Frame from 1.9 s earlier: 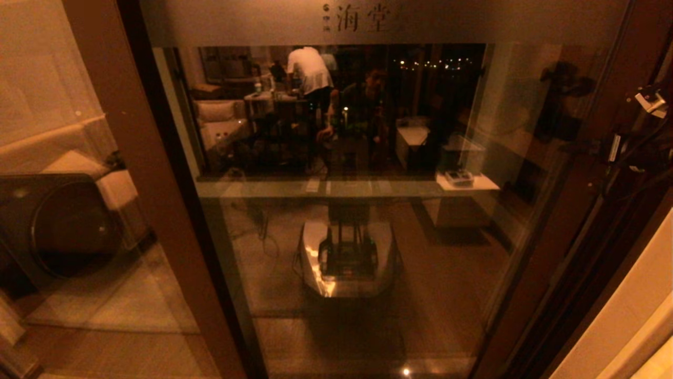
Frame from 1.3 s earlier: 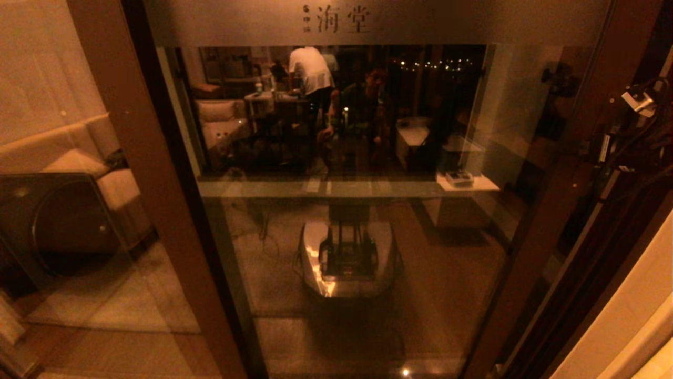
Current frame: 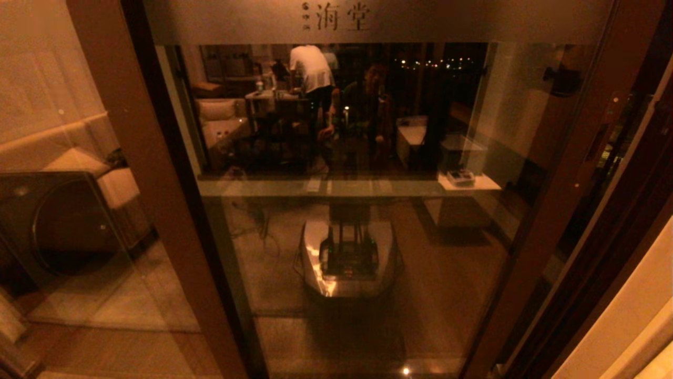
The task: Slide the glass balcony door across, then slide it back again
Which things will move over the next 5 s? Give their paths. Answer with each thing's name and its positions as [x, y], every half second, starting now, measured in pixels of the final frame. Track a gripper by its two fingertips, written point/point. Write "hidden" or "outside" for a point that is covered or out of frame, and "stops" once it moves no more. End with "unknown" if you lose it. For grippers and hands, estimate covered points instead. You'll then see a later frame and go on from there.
sliding glass door: [342, 181] [342, 181] [342, 181] [342, 181] [340, 181] [337, 181] [334, 181] [331, 181] [327, 181] [315, 181] [310, 182]
right gripper: outside outside [638, 114]/[636, 120] [622, 123]/[620, 130] [615, 127]/[613, 134] [605, 131]/[602, 137] [594, 134]/[592, 141] [587, 138]/[585, 144] [584, 138]/[582, 144] [571, 136]/[569, 142] [564, 137]/[561, 143]

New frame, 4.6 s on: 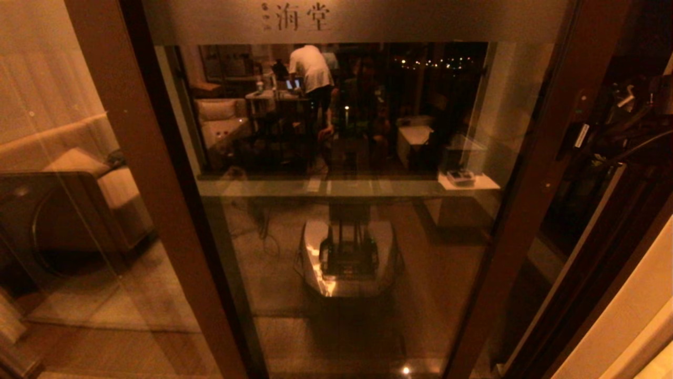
sliding glass door: [312, 181] [309, 182] [306, 183] [303, 183] [296, 183] [275, 182] [262, 182] [257, 182] [250, 182] [242, 182] [237, 182]
right gripper: [569, 136]/[567, 142] [562, 137]/[560, 143] [556, 138]/[554, 145] [550, 138]/[548, 145] [546, 135]/[544, 142] [530, 133]/[528, 139] [520, 131]/[518, 137] [514, 131]/[512, 137] [503, 133]/[501, 140] [491, 137]/[490, 143] [480, 138]/[478, 144]

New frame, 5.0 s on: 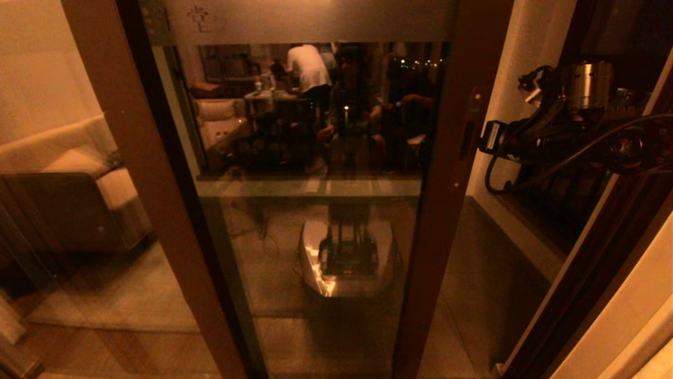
sliding glass door: [237, 182] [227, 183] [215, 184] [203, 184] [192, 185] [182, 186] [172, 187] [165, 187] stops
right gripper: [480, 138]/[478, 144] [460, 149]/[459, 155] [434, 152]/[433, 159] [407, 156]/[407, 162] [384, 162]/[384, 168] [362, 169]/[362, 175] [345, 177]/[345, 183] [390, 187]/[390, 193] [454, 188]/[454, 195] outside outside

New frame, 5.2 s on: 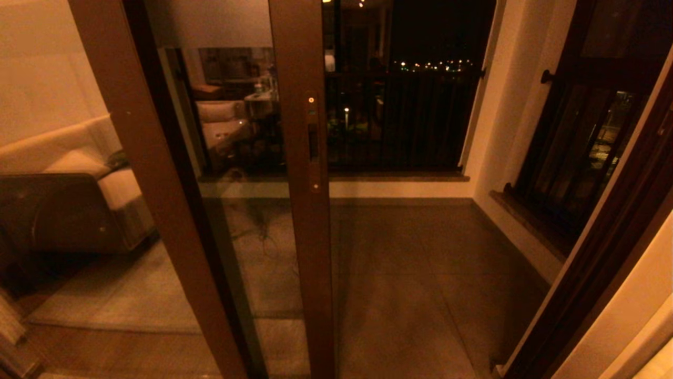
left gripper: outside outside outside outside outside [176, 82]/[179, 90] [290, 99]/[291, 106] [337, 108]/[338, 114] [335, 125]/[335, 131] [326, 133]/[326, 140] [317, 135]/[317, 141]

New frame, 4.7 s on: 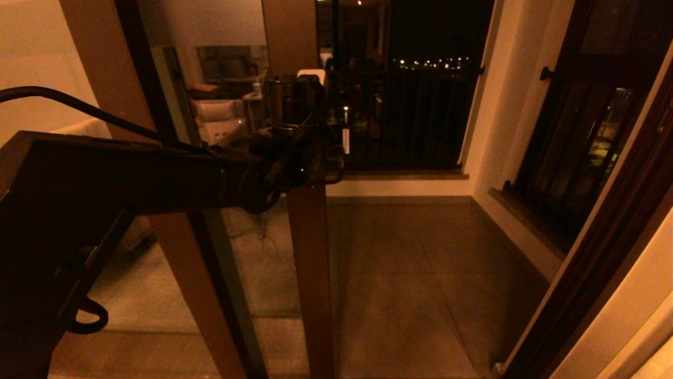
sliding glass door: [162, 187] [156, 187] [146, 188] [139, 189] [133, 189] [127, 189] [124, 189] stops
left gripper: [324, 134]/[324, 140] [311, 136]/[311, 142] [289, 135]/[289, 141] [273, 136]/[273, 142] [256, 137]/[257, 143] [243, 138]/[244, 144] [237, 139]/[238, 145] [231, 138]/[232, 144] [213, 133]/[214, 140] [152, 125]/[154, 134] outside

